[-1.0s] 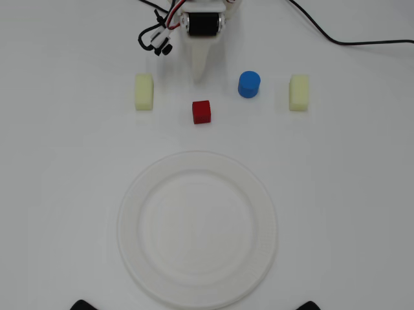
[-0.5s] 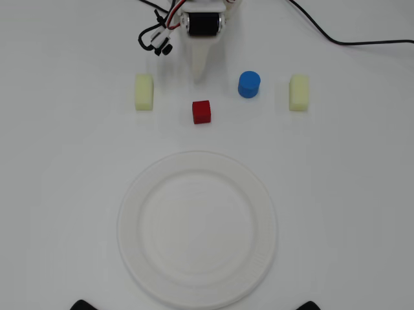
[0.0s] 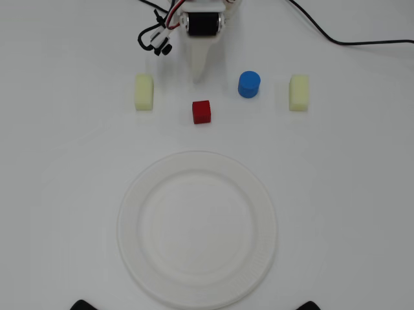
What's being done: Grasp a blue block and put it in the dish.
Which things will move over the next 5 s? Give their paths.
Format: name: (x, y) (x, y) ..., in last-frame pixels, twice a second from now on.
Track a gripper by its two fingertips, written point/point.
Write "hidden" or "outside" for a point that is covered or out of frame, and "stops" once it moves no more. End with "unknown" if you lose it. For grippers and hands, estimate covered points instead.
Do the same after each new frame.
blue cylinder block: (249, 85) (249, 85) (249, 85) (249, 85) (245, 83) (239, 81) (208, 101) (195, 145) (192, 173) (198, 190) (199, 193)
gripper: (197, 68)/(197, 68) (204, 46)/(205, 47) (242, 52)/(257, 78) (240, 66)/(256, 92) (244, 71)/(254, 87) (247, 73)/(251, 79) (208, 102)/(210, 105) (204, 152)/(204, 157) (200, 165)/(199, 171) (201, 162)/(200, 182) (202, 112)/(205, 139)

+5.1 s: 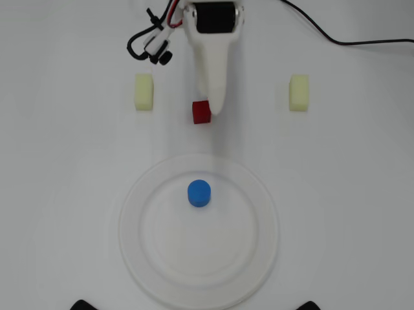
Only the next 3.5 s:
gripper: (204, 94)/(211, 116) (180, 75)/(183, 85) (196, 80)/(196, 89) (201, 68)/(201, 68) stops

